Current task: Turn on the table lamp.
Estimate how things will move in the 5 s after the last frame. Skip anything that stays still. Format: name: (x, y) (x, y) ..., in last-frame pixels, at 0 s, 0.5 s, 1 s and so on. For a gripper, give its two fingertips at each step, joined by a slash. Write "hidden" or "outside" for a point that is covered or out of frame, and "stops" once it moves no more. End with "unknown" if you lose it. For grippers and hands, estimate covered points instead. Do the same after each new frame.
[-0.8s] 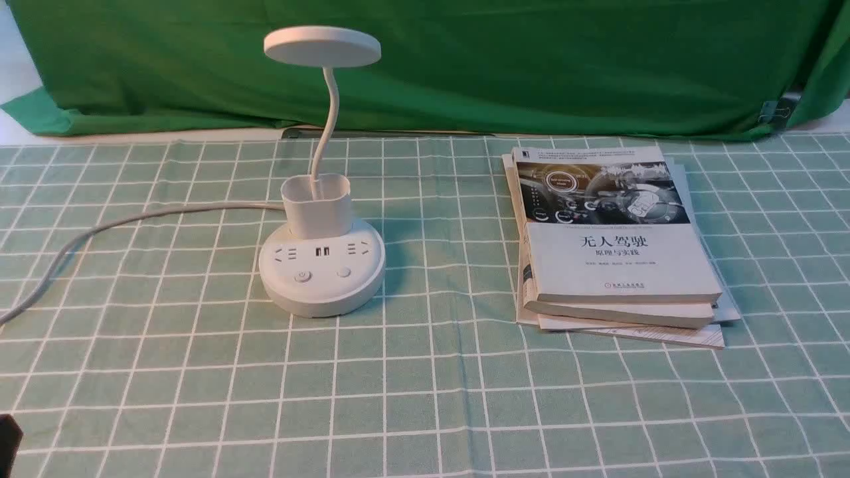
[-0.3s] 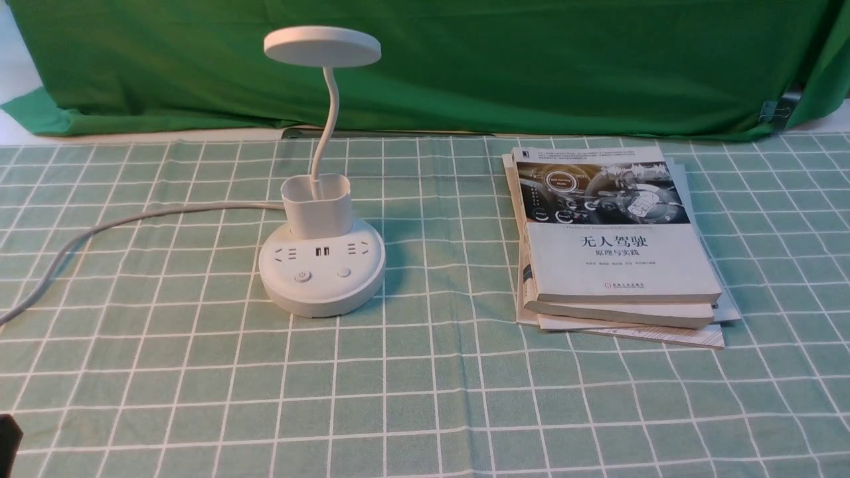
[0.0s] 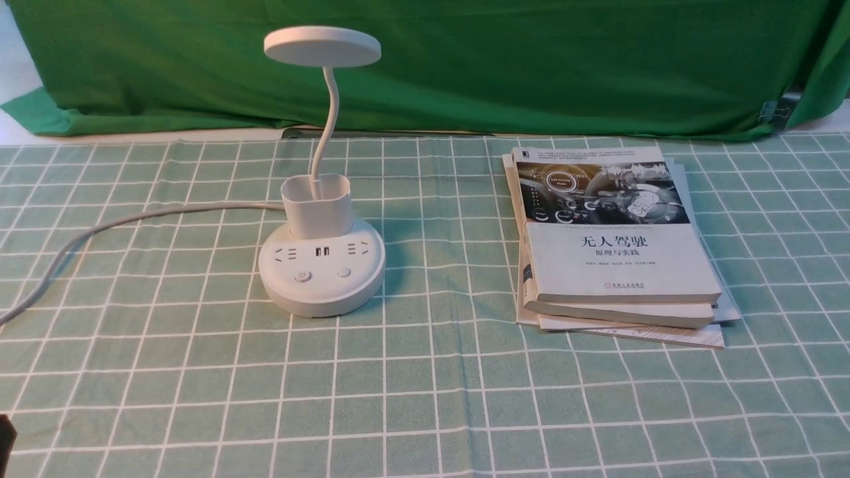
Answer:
robot's left gripper: (4, 413)/(5, 413) outside outside outside (250, 257)/(250, 257) (339, 252)/(339, 252) (354, 255)/(354, 255) (354, 251)/(354, 252) (358, 234)/(358, 234) (359, 251)/(359, 251) (354, 242)/(354, 242)

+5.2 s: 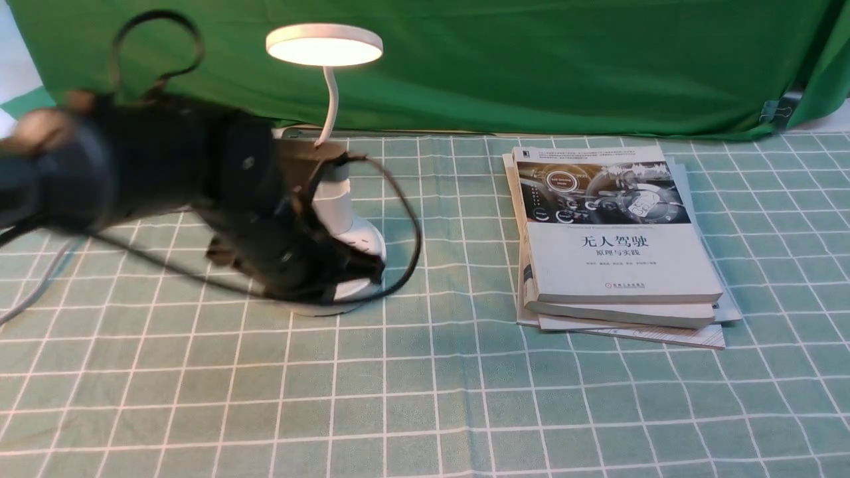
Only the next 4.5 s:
robot's left gripper: (336, 280)/(336, 280) (180, 222)/(181, 222) (112, 316)/(113, 317) outside (21, 414)/(22, 414) (23, 414)/(23, 415) (24, 417)/(25, 417) (34, 421)/(35, 421) stops

